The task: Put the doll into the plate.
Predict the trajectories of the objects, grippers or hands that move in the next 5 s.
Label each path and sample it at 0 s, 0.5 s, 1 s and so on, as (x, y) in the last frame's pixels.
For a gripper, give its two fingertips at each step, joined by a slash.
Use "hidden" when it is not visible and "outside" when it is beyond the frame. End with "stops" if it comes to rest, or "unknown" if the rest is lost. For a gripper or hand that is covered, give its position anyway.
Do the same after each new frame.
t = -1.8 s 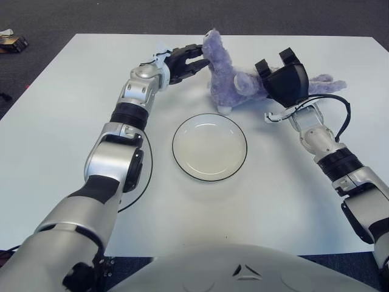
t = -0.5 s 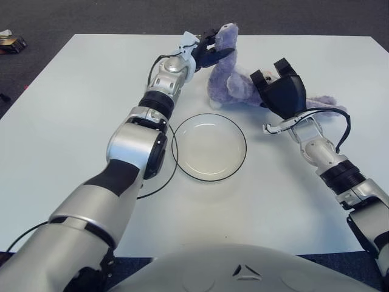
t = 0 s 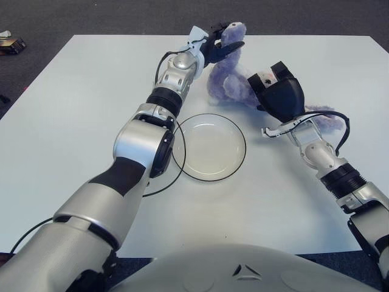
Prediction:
purple plush rabbit doll: (252, 85) (252, 86) (252, 89) (252, 91) stops
left gripper: (244, 43)/(232, 24) (247, 35)/(235, 26) (247, 35)/(238, 29) (247, 38)/(239, 32) (245, 40)/(237, 33) (241, 50)/(233, 39) (242, 55)/(234, 41) (243, 57)/(235, 42) (243, 57)/(235, 42) (244, 57)/(236, 41) (247, 57)/(239, 42)
right gripper: (257, 108)/(251, 79) (256, 110)/(250, 82) (256, 114)/(251, 85) (255, 119)/(253, 87) (260, 117)/(260, 85) (266, 105)/(273, 69) (273, 97)/(280, 59) (272, 100)/(276, 63) (269, 105)/(270, 70) (266, 111)/(263, 78) (263, 113)/(265, 80)

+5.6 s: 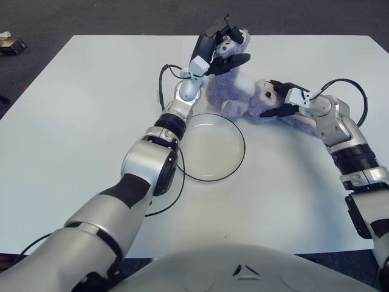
purple plush rabbit doll: (250, 92) (249, 92) (249, 91) (248, 90) (249, 88) (249, 87) (249, 87) (249, 86) (248, 83) (251, 78) (251, 72)
left gripper: (250, 57)/(242, 42) (251, 56)/(242, 42) (251, 56)/(243, 42) (252, 56)/(243, 42) (252, 56)/(243, 42) (251, 55)/(243, 42) (246, 51)/(237, 39) (229, 40)/(221, 30) (202, 27)/(199, 18) (184, 25)/(182, 11) (176, 23)/(172, 10)
right gripper: (260, 116)/(267, 82) (258, 115)/(265, 81) (255, 114)/(264, 81) (253, 113)/(263, 80) (252, 111)/(265, 77) (252, 109)/(267, 75) (255, 110)/(268, 76) (259, 109)/(270, 75) (261, 107)/(272, 71) (264, 105)/(276, 67) (266, 100)/(278, 60)

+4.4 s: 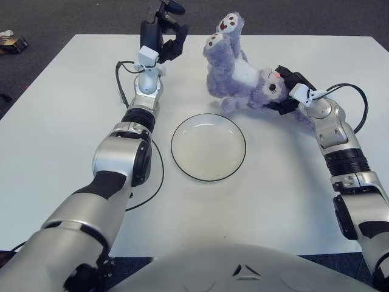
purple plush rabbit doll: (250, 80) (251, 73) (248, 71) (244, 69) (238, 75) (232, 86) (228, 97) (226, 107) (223, 116) (218, 122) (213, 125)
left gripper: (186, 26)/(184, 12) (177, 24)/(174, 10) (173, 26)/(169, 15) (170, 31)/(166, 22) (169, 33)/(164, 26) (170, 34)/(165, 29) (173, 36)/(168, 31) (176, 37)/(170, 32) (178, 38)/(173, 33) stops
right gripper: (264, 106)/(276, 69) (265, 101)/(278, 62) (265, 100)/(276, 56) (264, 100)/(273, 51) (262, 106)/(267, 56) (257, 116)/(258, 68) (255, 125)/(253, 79) (254, 133)/(248, 87) (253, 140)/(244, 95) (249, 145)/(241, 100) (244, 147)/(238, 102)

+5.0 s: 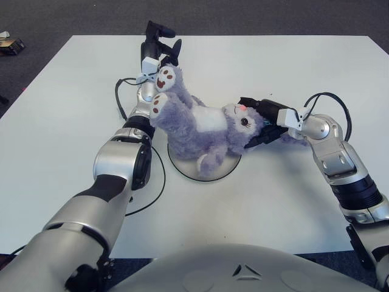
left gripper: (181, 40)/(175, 34) (181, 40)/(176, 35) (182, 40)/(177, 35) (183, 41)/(177, 36) (184, 43)/(178, 38) (185, 44)/(179, 39) (186, 45)/(180, 41) (185, 48)/(180, 42) (182, 55)/(179, 46) (171, 58)/(169, 50) (167, 62)/(167, 55)
right gripper: (244, 147)/(238, 102) (244, 148)/(237, 102) (247, 148)/(235, 103) (254, 137)/(237, 100) (264, 111)/(249, 81) (274, 90)/(261, 63) (285, 76)/(275, 47) (293, 68)/(290, 41) (305, 62)/(311, 41) (309, 75)/(310, 61) (308, 81)/(311, 78)

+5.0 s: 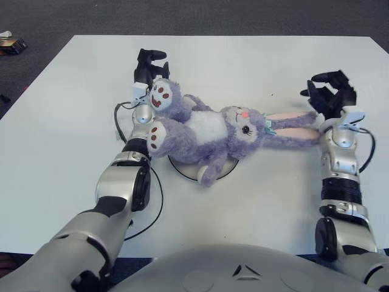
left gripper: (167, 62)/(167, 55) (169, 70)/(170, 63) (170, 77)/(173, 71) (171, 82)/(175, 76) (171, 82)/(175, 76) (172, 83)/(176, 77) (169, 84)/(172, 78) (166, 85)/(168, 79) (164, 86)/(166, 80) stops
right gripper: (308, 81)/(311, 78) (312, 85)/(312, 82) (315, 88)/(314, 85) (315, 92)/(312, 89) (309, 94)/(305, 93) (303, 97)/(299, 97) (294, 101)/(290, 99) (288, 103)/(285, 100) stops

